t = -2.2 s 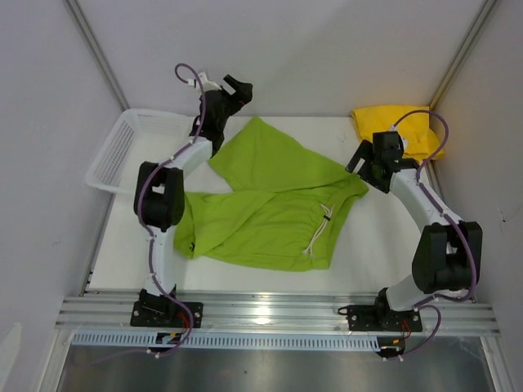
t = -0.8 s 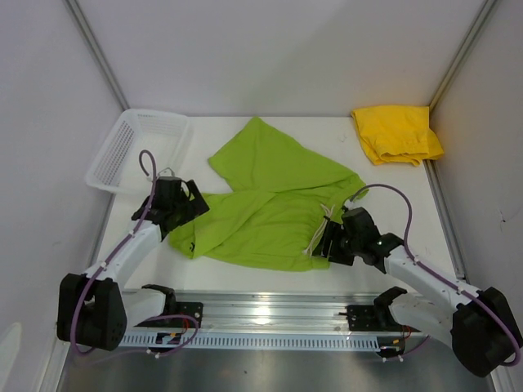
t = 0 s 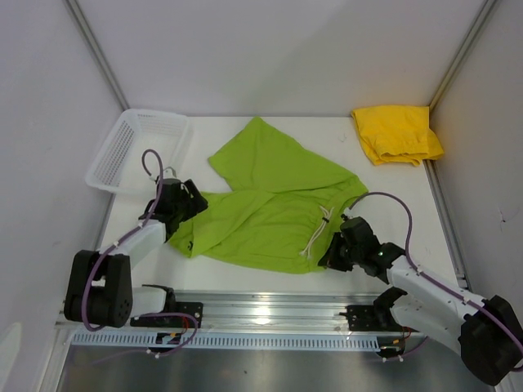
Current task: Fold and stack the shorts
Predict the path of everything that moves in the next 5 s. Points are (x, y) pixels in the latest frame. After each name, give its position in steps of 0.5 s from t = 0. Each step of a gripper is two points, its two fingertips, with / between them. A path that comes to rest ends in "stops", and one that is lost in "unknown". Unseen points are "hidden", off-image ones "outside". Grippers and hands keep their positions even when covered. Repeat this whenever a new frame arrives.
robot's left gripper: (188, 211)/(205, 201) (190, 209)/(200, 203) (202, 202)/(202, 202) (194, 168)/(194, 168) (189, 159)/(202, 142) (193, 180)/(210, 164) (175, 220)/(194, 203) (174, 256)/(188, 234) (171, 250)/(182, 229) (174, 244)/(179, 233) (175, 231)/(178, 225)
robot's right gripper: (320, 263)/(320, 263) (321, 264)/(321, 264) (324, 268)/(324, 268) (328, 274)/(328, 274) (329, 276)/(329, 276) (330, 271)/(330, 271) stops

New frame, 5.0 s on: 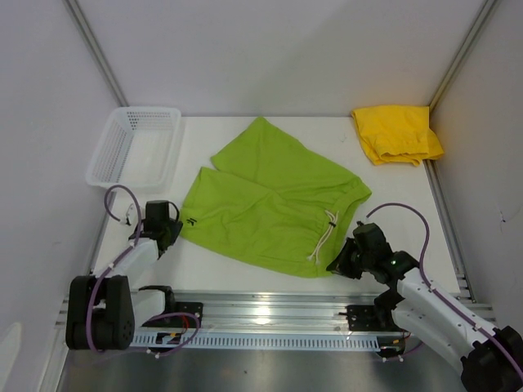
lime green shorts: (273, 203) (275, 207) (272, 210) (261, 212) (255, 212) (259, 208) (264, 204) (266, 198) (272, 195) (271, 193) (247, 188)
robot's left gripper: (174, 232)/(178, 226) (176, 229)/(176, 229) (163, 214)/(163, 214) (141, 214)/(141, 214) (137, 180)/(137, 180) (162, 146)/(162, 146) (192, 129)/(192, 129) (210, 119)/(210, 119) (226, 109)/(226, 109) (203, 111)/(203, 111) (172, 107)/(172, 107)
robot's right gripper: (328, 268)/(328, 268) (329, 273)/(329, 273) (324, 278)/(324, 278) (309, 292)/(309, 292) (313, 261)/(313, 261) (324, 244)/(324, 244) (338, 239)/(338, 239) (347, 236)/(347, 236) (351, 233)/(351, 233) (347, 229)/(347, 229) (347, 234)/(347, 234)

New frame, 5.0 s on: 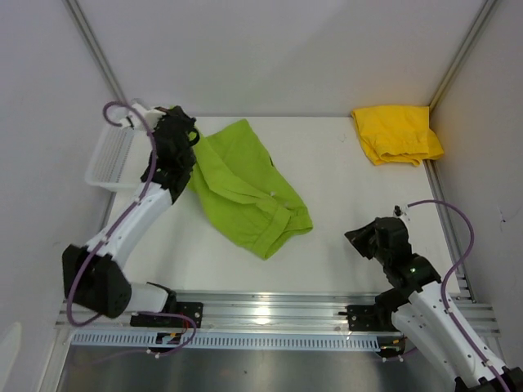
lime green shorts: (244, 188) (243, 189) (243, 189) (243, 189) (250, 194) (258, 201) (265, 209) (270, 212) (276, 209) (282, 208) (286, 207)
robot's left gripper: (177, 108)/(177, 108) (195, 117)/(195, 117) (194, 117)/(194, 117) (194, 116)/(194, 116) (189, 119)/(189, 119) (184, 131)/(184, 131) (176, 155)/(176, 155) (204, 136)/(204, 136) (220, 129)/(220, 129) (235, 136)/(238, 132) (232, 128)/(249, 111)
robot's right gripper: (347, 234)/(347, 234) (302, 231)/(311, 236) (275, 209)/(285, 214) (269, 208)/(277, 213) (269, 217)/(269, 217) (309, 226)/(309, 226) (317, 243)/(317, 243) (333, 243)/(333, 243) (344, 238)/(344, 238) (354, 235)/(354, 235) (357, 226)/(371, 248)

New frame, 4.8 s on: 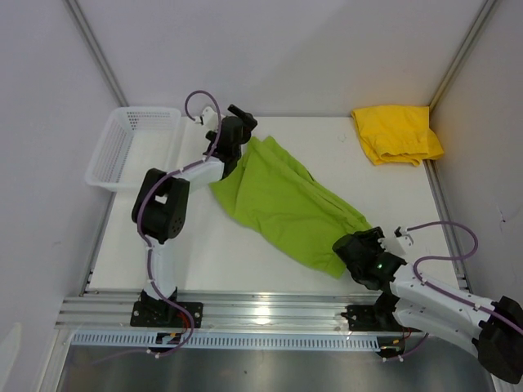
lime green shorts: (286, 207) (287, 207) (287, 207) (287, 207) (288, 205) (295, 198) (298, 196) (298, 196) (299, 195) (298, 192) (286, 187)
robot's left gripper: (234, 133)/(250, 116) (217, 111)/(239, 95) (201, 151)/(224, 138) (193, 156)/(216, 142) (192, 164)/(215, 151) (194, 165)/(217, 152) (212, 175)/(236, 166) (258, 184)/(281, 183) (280, 183)/(302, 185) (281, 173)/(304, 173) (263, 182)/(286, 179)
robot's right gripper: (358, 232)/(365, 242) (350, 218)/(369, 238) (312, 196)/(315, 197) (260, 182)/(260, 182) (261, 168)/(261, 168) (288, 151)/(288, 151) (290, 140)/(302, 149) (322, 213)/(341, 221) (350, 238)/(351, 238) (357, 233)/(358, 234) (347, 228)/(349, 229)

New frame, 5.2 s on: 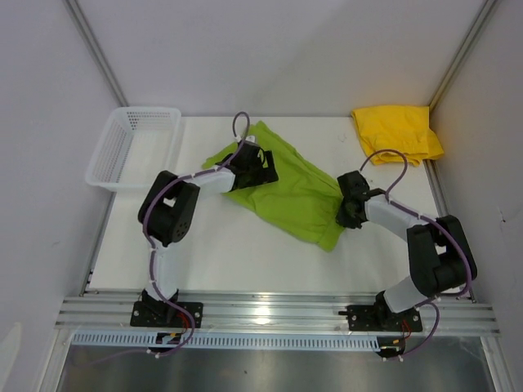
lime green shorts: (279, 185) (264, 198) (257, 203) (257, 203) (257, 202) (263, 202) (273, 202) (286, 205) (291, 198) (284, 196) (281, 192)
robot's left gripper: (254, 184)/(276, 179) (227, 209)/(250, 201) (232, 189)/(258, 184) (274, 206)/(301, 208) (277, 214)/(302, 217) (278, 212)/(304, 216) (279, 213)/(305, 217) (262, 200)/(285, 199) (245, 210)/(269, 207) (208, 216)/(233, 208) (212, 219)/(231, 213)
robot's right gripper: (342, 224)/(344, 224) (325, 205)/(346, 211) (324, 206)/(342, 215) (322, 205)/(336, 215) (319, 202)/(330, 211) (313, 207)/(318, 211) (328, 207)/(329, 208) (347, 210)/(348, 210) (348, 182)/(349, 182) (339, 175)/(340, 175) (334, 160)/(335, 160)

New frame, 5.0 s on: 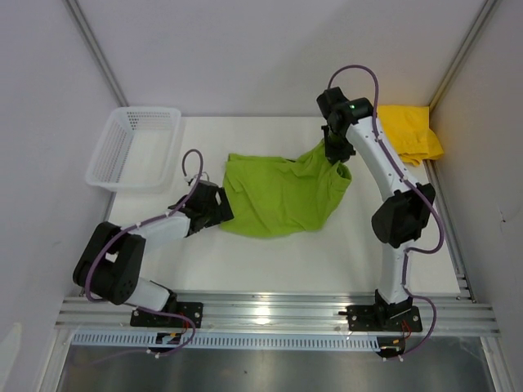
lime green shorts: (281, 192) (277, 195) (271, 205) (261, 214) (261, 216) (262, 213) stops
robot's left gripper: (209, 221)/(230, 214) (233, 224)/(243, 222) (246, 235)/(253, 234) (243, 237)/(249, 237) (244, 237)/(250, 236) (244, 238)/(249, 237) (239, 241)/(245, 240) (217, 247)/(237, 243) (216, 211)/(236, 203) (227, 209)/(244, 201) (222, 211)/(239, 204)
robot's right gripper: (336, 164)/(337, 164) (320, 163)/(322, 163) (298, 171)/(299, 171) (269, 192)/(271, 191) (256, 207)/(257, 206) (247, 217)/(261, 211) (255, 182)/(271, 183) (266, 190)/(273, 191) (264, 215)/(267, 216) (242, 239)/(243, 240) (238, 241)/(240, 242)

